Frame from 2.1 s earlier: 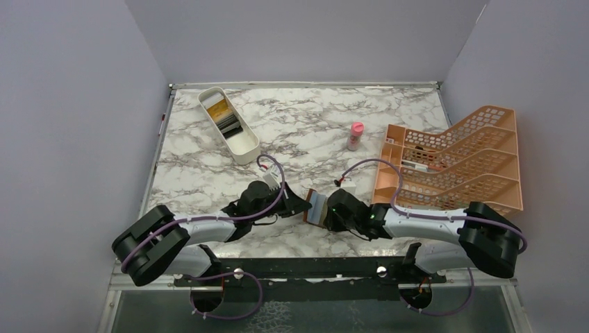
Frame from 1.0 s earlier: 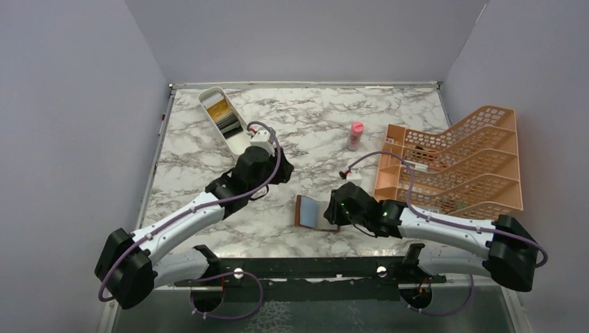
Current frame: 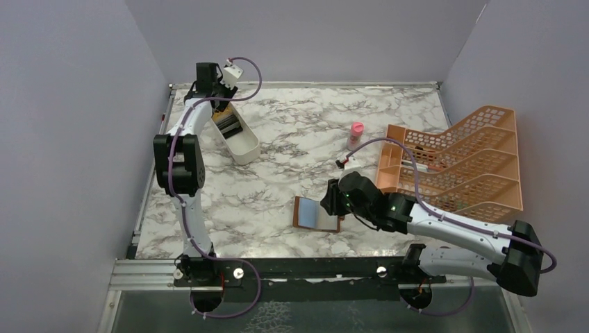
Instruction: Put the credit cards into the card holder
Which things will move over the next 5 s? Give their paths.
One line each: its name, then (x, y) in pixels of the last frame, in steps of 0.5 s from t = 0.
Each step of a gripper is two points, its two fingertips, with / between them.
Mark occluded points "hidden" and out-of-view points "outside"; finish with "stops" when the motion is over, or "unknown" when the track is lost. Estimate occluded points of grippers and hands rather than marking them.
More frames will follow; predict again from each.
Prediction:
gold credit card: hidden hidden hidden hidden hidden hidden (236, 112) (271, 137) (298, 188) (308, 210) (312, 213)
robot's left gripper: (213, 95)/(222, 102) (212, 100)/(221, 107) (212, 99)/(218, 104) (214, 98)/(219, 103) (217, 99)/(219, 101) (220, 96)/(220, 96) (231, 89)/(231, 89) (264, 119)/(264, 119) (298, 180)/(298, 180) (306, 203)/(306, 203) (310, 205)/(310, 205)
robot's right gripper: (322, 202)/(328, 200) (317, 200)/(323, 199) (316, 200)/(322, 198) (316, 200)/(323, 199) (316, 200)/(322, 199) (317, 201)/(323, 199) (318, 206)/(323, 205) (323, 208)/(329, 208) (338, 211)/(343, 211) stops

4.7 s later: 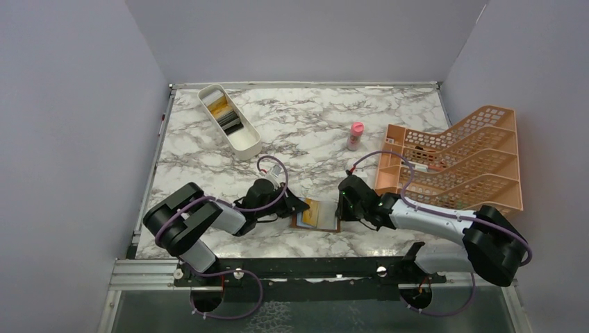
robot's left gripper: (309, 205)/(309, 205) (311, 207)/(311, 207) (311, 209)/(311, 209) (317, 208)/(317, 208) (312, 208)/(312, 208) (315, 209)/(315, 209) (314, 208)/(314, 208) (314, 208)/(314, 208) (314, 206)/(319, 206) (314, 212)/(316, 211) (315, 211)/(320, 210)

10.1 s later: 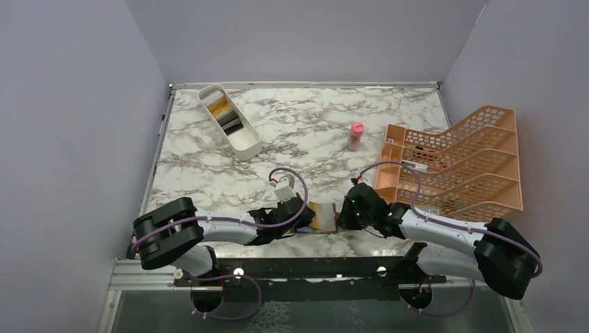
robot's left gripper: (313, 212)/(313, 212) (310, 216)/(317, 214) (310, 217)/(319, 215) (316, 215)/(325, 213) (317, 214)/(327, 213) (318, 216)/(328, 215) (319, 217)/(330, 216) (315, 208)/(329, 208) (273, 150)/(287, 149) (277, 167)/(286, 168) (281, 202)/(289, 201)
robot's right gripper: (336, 223)/(339, 224) (337, 224)/(340, 225) (336, 224)/(339, 224) (332, 224)/(335, 224) (334, 224)/(337, 224) (338, 224)/(340, 224) (341, 224)/(344, 224) (342, 219)/(348, 220) (335, 215)/(342, 215) (310, 213)/(320, 213) (296, 220)/(308, 219)

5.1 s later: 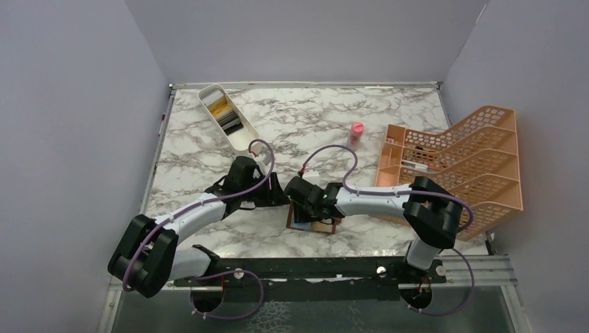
brown card holder with blue sleeves: (312, 216) (311, 216) (313, 217) (316, 216) (318, 215) (321, 213) (323, 209) (321, 202) (312, 195) stops
gold credit card: (323, 219) (322, 219) hidden hidden hidden hidden (333, 214) hidden (317, 197) stops
robot's left gripper: (282, 201)/(290, 201) (282, 200)/(290, 200) (285, 210)/(294, 209) (297, 212)/(306, 211) (306, 217)/(309, 216) (307, 214)/(307, 214) (312, 208)/(312, 208) (315, 203)/(315, 203) (304, 192)/(304, 192) stops
robot's right gripper: (296, 219)/(306, 218) (304, 217)/(304, 217) (313, 220)/(314, 219) (316, 219)/(317, 219) (317, 218)/(318, 218) (321, 214)/(323, 214) (330, 214)/(332, 214) (321, 212)/(324, 212) (327, 208)/(331, 207) (328, 203)/(331, 203) (329, 195)/(333, 195)

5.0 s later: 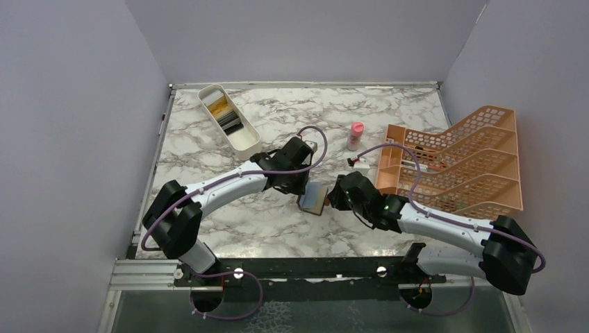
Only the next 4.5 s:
robot's left gripper: (304, 192)/(304, 192) (299, 193)/(302, 193) (276, 164)/(287, 165) (233, 109)/(245, 115) (214, 93)/(224, 101) (214, 96)/(223, 104) (211, 97)/(217, 103) (213, 97)/(216, 100) (215, 98)/(215, 98) (217, 93)/(217, 93)

